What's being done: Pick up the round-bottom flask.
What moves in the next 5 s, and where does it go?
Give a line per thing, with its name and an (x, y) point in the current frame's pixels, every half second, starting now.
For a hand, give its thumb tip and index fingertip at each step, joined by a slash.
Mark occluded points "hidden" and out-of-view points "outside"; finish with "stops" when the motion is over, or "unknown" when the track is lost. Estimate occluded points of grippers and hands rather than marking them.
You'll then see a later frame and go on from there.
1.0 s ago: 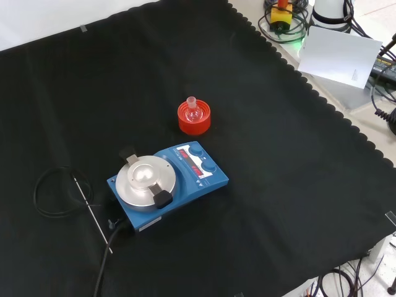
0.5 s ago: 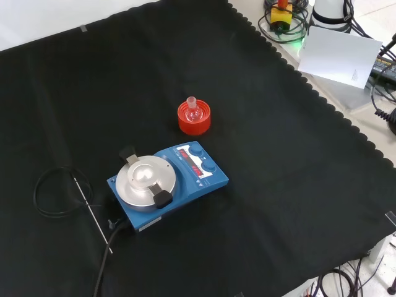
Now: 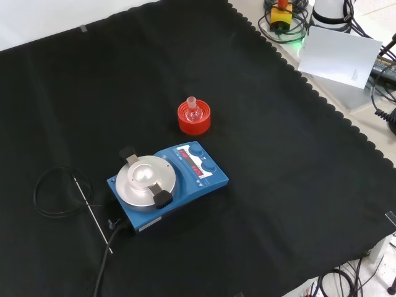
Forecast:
white five-fingered robot hand: outside outside (189, 5)/(152, 0) (194, 48)/(158, 37) (202, 75)/(167, 71) (203, 87)/(172, 86) (204, 98)/(175, 99) (203, 103)/(175, 103) (201, 104)/(176, 104) (200, 105)/(177, 104) (199, 105)/(180, 104)

